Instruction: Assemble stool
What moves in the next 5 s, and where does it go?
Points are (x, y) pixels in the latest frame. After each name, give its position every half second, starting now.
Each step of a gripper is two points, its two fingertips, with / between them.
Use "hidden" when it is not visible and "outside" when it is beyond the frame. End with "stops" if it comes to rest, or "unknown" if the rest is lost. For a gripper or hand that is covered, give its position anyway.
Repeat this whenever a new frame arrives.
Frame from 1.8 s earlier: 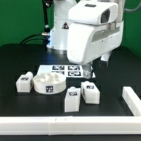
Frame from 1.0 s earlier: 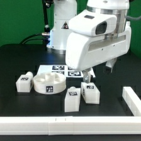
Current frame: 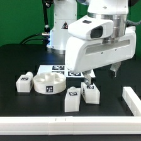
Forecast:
white stool leg: (90, 92) (90, 92) (90, 92) (91, 92) (93, 91) (96, 81) (99, 74) (103, 77) (105, 78) stops
white stool leg: (72, 99) (72, 99) (71, 99) (71, 99) (71, 99) (71, 99) (71, 99) (71, 99) (71, 99) (71, 99) (69, 100)
gripper: (91, 84)/(109, 78) (84, 92)/(103, 86) (84, 95)/(103, 89) (90, 97)/(108, 91) (90, 97)/(105, 92) (95, 85)/(104, 83) (97, 79)/(107, 78) (102, 82)/(112, 81) (92, 75)/(112, 73) (61, 79)/(87, 74) (64, 96)/(89, 92)

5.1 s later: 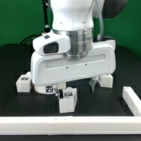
white stool leg: (68, 100) (68, 101) (68, 101) (68, 101) (73, 99) (79, 78) (83, 69) (84, 74) (84, 76) stops
gripper: (63, 97)/(87, 92) (60, 96)/(85, 91) (49, 99)/(74, 94) (58, 102)/(82, 97) (64, 101)/(79, 98) (73, 79)/(84, 78) (76, 67)/(86, 67) (78, 77)/(88, 76) (72, 75)/(90, 73) (63, 71)/(83, 66) (47, 72)/(65, 67)

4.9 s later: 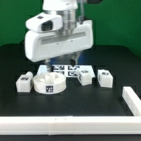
round white stool seat: (50, 83) (52, 84) (54, 85) (54, 85) (54, 86) (54, 90) (62, 97) (78, 103) (90, 107) (100, 110) (111, 109)
gripper: (51, 71)/(70, 66) (51, 75)/(68, 70) (54, 77)/(71, 73) (59, 82)/(76, 77) (58, 86)/(76, 80) (65, 84)/(68, 83) (77, 90)/(78, 90) (79, 91)/(80, 91) (100, 100)/(100, 99) (104, 100)/(104, 99) (115, 100)/(115, 99)

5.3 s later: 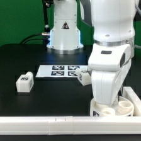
gripper: (115, 101)/(116, 99) (113, 104)/(119, 91) (111, 88)/(121, 78) (111, 88)/(125, 78) (108, 80)/(128, 74) (103, 78)/(126, 75) (100, 74)/(123, 73) (105, 72)/(128, 71) (100, 70)/(122, 70) (99, 72)/(120, 72) (97, 77)/(117, 78)

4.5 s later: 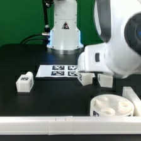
white stool leg: (105, 78) (105, 78) (107, 76) (112, 69) (115, 62) (115, 60) (115, 58) (114, 68) (132, 72) (129, 80) (131, 84)
gripper: (99, 72)/(120, 72) (97, 77)/(117, 78) (102, 78)/(113, 78) (108, 62)/(119, 62) (108, 61)/(119, 60) (109, 36)/(123, 34) (106, 52)/(120, 50) (102, 58)/(115, 58) (125, 63)/(136, 63) (120, 70)/(131, 70) (125, 74)/(135, 74)

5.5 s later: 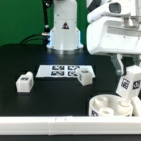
white stool leg: (130, 85) (128, 85) (126, 85) (124, 85) (122, 85) (124, 86) (124, 89) (123, 92) stops
round white stool seat: (111, 109) (108, 109) (107, 109) (106, 109) stops
gripper: (124, 75)/(134, 75) (122, 75)/(132, 75) (120, 75)/(131, 75) (119, 75)/(130, 75) (115, 75)/(126, 75) (119, 75)/(130, 75) (117, 78)/(128, 78) (117, 82)/(127, 82) (114, 81)/(133, 80) (123, 80)/outside (125, 77)/(136, 73)

